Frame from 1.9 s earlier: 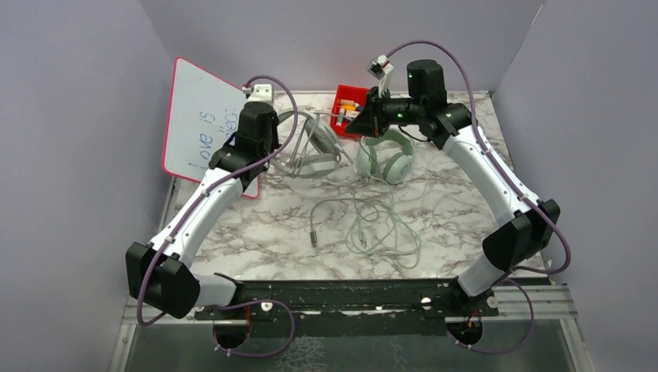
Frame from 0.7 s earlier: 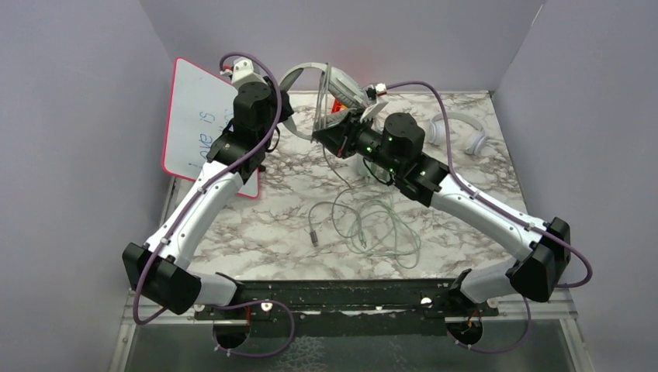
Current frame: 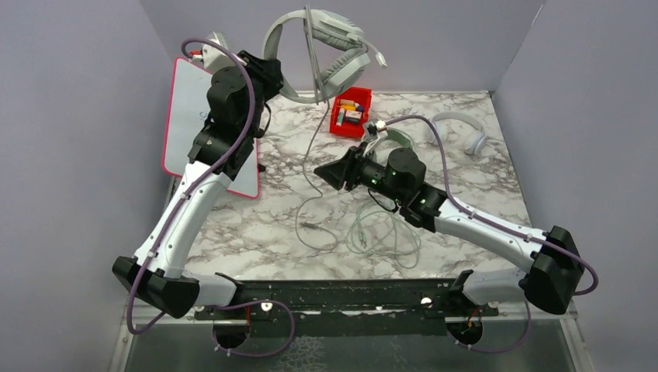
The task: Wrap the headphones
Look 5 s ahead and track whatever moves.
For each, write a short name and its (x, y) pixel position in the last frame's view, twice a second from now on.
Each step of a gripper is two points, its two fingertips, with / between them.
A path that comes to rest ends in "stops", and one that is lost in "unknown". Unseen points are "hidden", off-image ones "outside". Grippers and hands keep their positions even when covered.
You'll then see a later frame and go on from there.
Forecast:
grey wired headset: (319, 57) (314, 43) (317, 44) (316, 42) (317, 45) (318, 45) (316, 47) (312, 43) (330, 65) (343, 119) (337, 176)
robot's left gripper: (273, 63)/(276, 60) (265, 43)/(269, 40) (269, 44)/(273, 42) (268, 42)/(272, 39) (270, 45)/(274, 42) (271, 45)/(274, 43) (268, 45)/(271, 42) (259, 41)/(263, 38) (264, 47)/(268, 45) (312, 121)/(316, 121) (300, 167)/(303, 168)
robot's right gripper: (315, 169)/(323, 165) (312, 179)/(325, 161) (318, 177)/(329, 157) (305, 193)/(310, 175) (293, 181)/(302, 160) (298, 178)/(310, 158) (303, 168)/(305, 165) (336, 201)/(336, 200) (352, 203)/(353, 203) (369, 153)/(369, 152) (369, 129)/(370, 129)

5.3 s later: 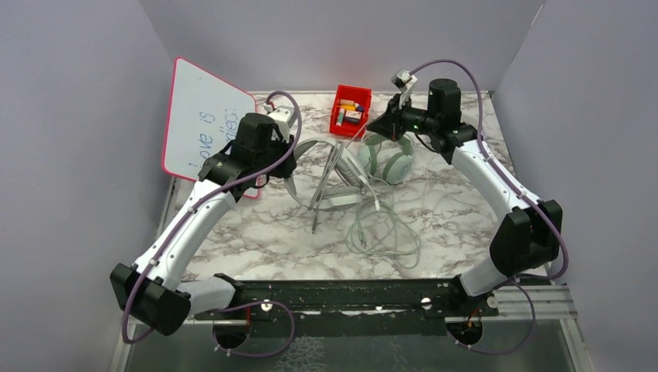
grey wired headset: (331, 176) (326, 154) (326, 142) (330, 124) (335, 109) (335, 95) (331, 78) (338, 76) (335, 78) (334, 84) (347, 112)
robot's left gripper: (293, 164)/(297, 165) (283, 134)/(286, 135) (285, 111)/(288, 112) (289, 109)/(292, 110) (296, 100)/(299, 100) (290, 92)/(294, 91) (285, 82)/(288, 80) (296, 82)/(299, 80) (303, 77)/(305, 75) (298, 86)/(300, 84) (317, 112)/(318, 111)
robot's right gripper: (369, 125)/(370, 125) (358, 132)/(359, 131) (347, 129)/(347, 129) (333, 124)/(333, 124) (328, 117)/(330, 117) (333, 133)/(335, 133) (328, 153)/(329, 153) (321, 169)/(322, 169) (327, 180)/(328, 180) (351, 172)/(352, 172) (354, 168)/(355, 167)

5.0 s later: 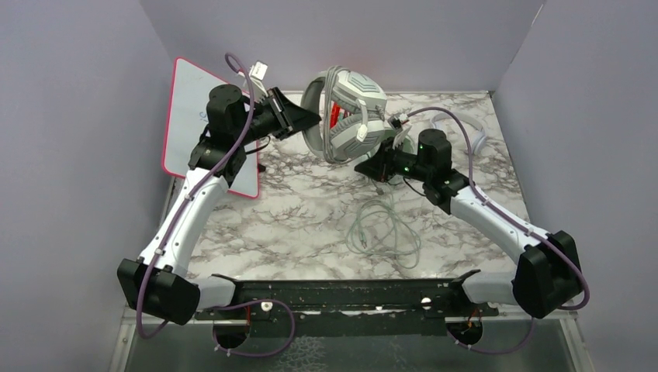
grey wired headset: (347, 114) (342, 149) (339, 162) (335, 175) (331, 196) (326, 207) (324, 205) stops
robot's left gripper: (318, 117)/(320, 116) (317, 146)/(318, 145) (312, 161)/(314, 161) (304, 171)/(306, 171) (299, 198)/(301, 197) (295, 213)/(297, 212) (295, 211)/(297, 210) (296, 205)/(298, 205) stops
robot's right gripper: (356, 167)/(357, 165) (357, 162)/(358, 161) (359, 153)/(360, 152) (360, 151)/(361, 150) (352, 185)/(353, 184) (351, 201)/(359, 196) (350, 199)/(364, 204) (331, 209)/(341, 228) (318, 218)/(326, 236) (318, 212)/(324, 231) (339, 208)/(351, 227)

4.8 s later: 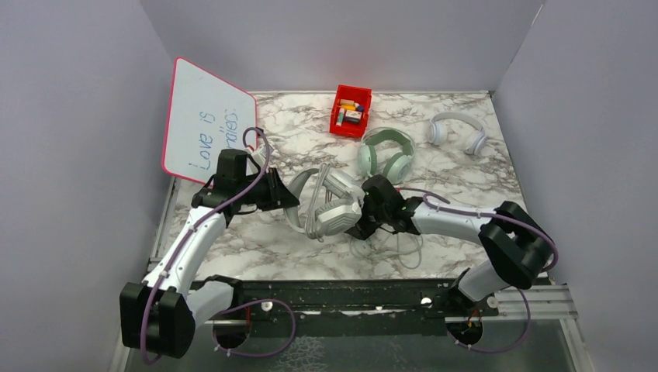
grey wired headset: (324, 202) (324, 201) (323, 200) (323, 201) (328, 205) (336, 212) (342, 196) (352, 152) (356, 130) (353, 119) (351, 109)
robot's left gripper: (298, 202)/(300, 202) (298, 202)/(300, 201) (299, 201)/(301, 200) (299, 201)/(301, 201) (299, 202)/(300, 202) (310, 212)/(312, 212) (310, 197)/(312, 197) (320, 148)/(322, 148) (321, 116)/(323, 116) (318, 103)/(321, 102) (319, 102)/(321, 102)
robot's right gripper: (334, 209)/(344, 229) (338, 208)/(349, 223) (344, 217)/(350, 225) (349, 219)/(350, 220) (368, 162)/(369, 163) (353, 132)/(353, 132) (357, 164)/(374, 167) (359, 175)/(373, 192) (357, 184)/(368, 210) (348, 192)/(358, 218) (336, 199)/(345, 223)

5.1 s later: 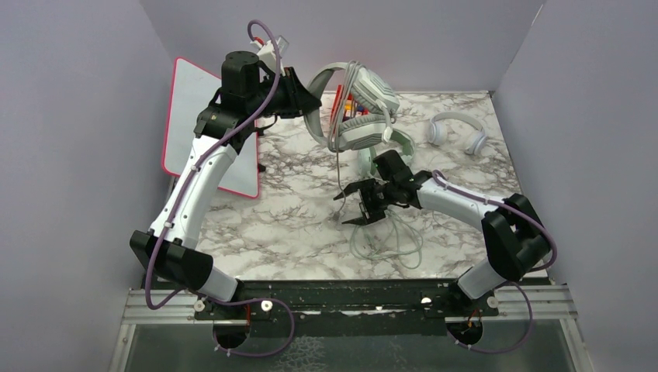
grey wired headset: (351, 107) (349, 119) (351, 153) (354, 186) (349, 199) (344, 207) (340, 211) (339, 208) (340, 202) (329, 195) (316, 174)
robot's left gripper: (319, 102)/(321, 102) (320, 109)/(322, 109) (319, 144)/(321, 145) (322, 186)/(324, 186) (319, 191)/(321, 191) (317, 192)/(319, 193) (312, 194)/(314, 195) (310, 195)/(312, 195) (308, 193)/(310, 193) (297, 193)/(300, 193) (277, 177)/(279, 176)
robot's right gripper: (336, 200)/(343, 222) (340, 205)/(340, 205) (364, 154)/(365, 154) (360, 127)/(361, 127) (352, 153)/(351, 152) (355, 173)/(355, 172) (345, 179)/(344, 177) (341, 189)/(340, 185) (335, 184)/(335, 179) (332, 168)/(334, 156) (363, 137)/(382, 129)

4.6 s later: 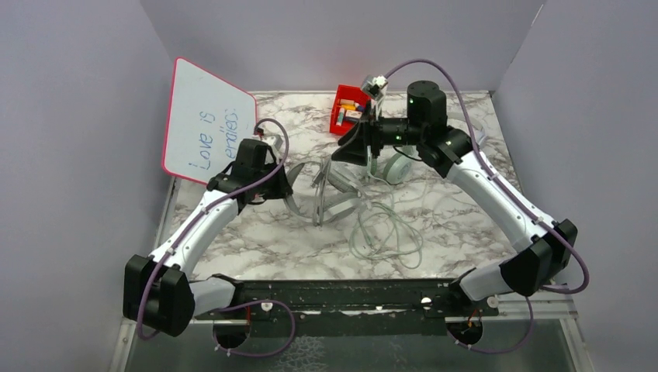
grey wired headset: (325, 192) (314, 169) (313, 159) stops
green wired headphones: (387, 156) (387, 156) (387, 156) (387, 156) (387, 156) (391, 163) (384, 150) (360, 174) (351, 180) stops
robot's left gripper: (290, 191)/(293, 191) (280, 175)/(282, 174) (287, 167)/(289, 166) (285, 171)/(292, 167) (276, 167)/(297, 157) (267, 150)/(293, 142) (282, 143)/(306, 143) (302, 149)/(321, 155) (279, 145)/(305, 148) (316, 175)/(333, 179) (326, 180)/(340, 183)
robot's right gripper: (333, 155)/(338, 142) (372, 141)/(393, 135) (377, 146)/(400, 142) (386, 144)/(413, 148) (388, 150)/(411, 165) (401, 174)/(413, 182) (416, 151)/(427, 150) (370, 164)/(375, 154) (368, 164)/(373, 154) stops

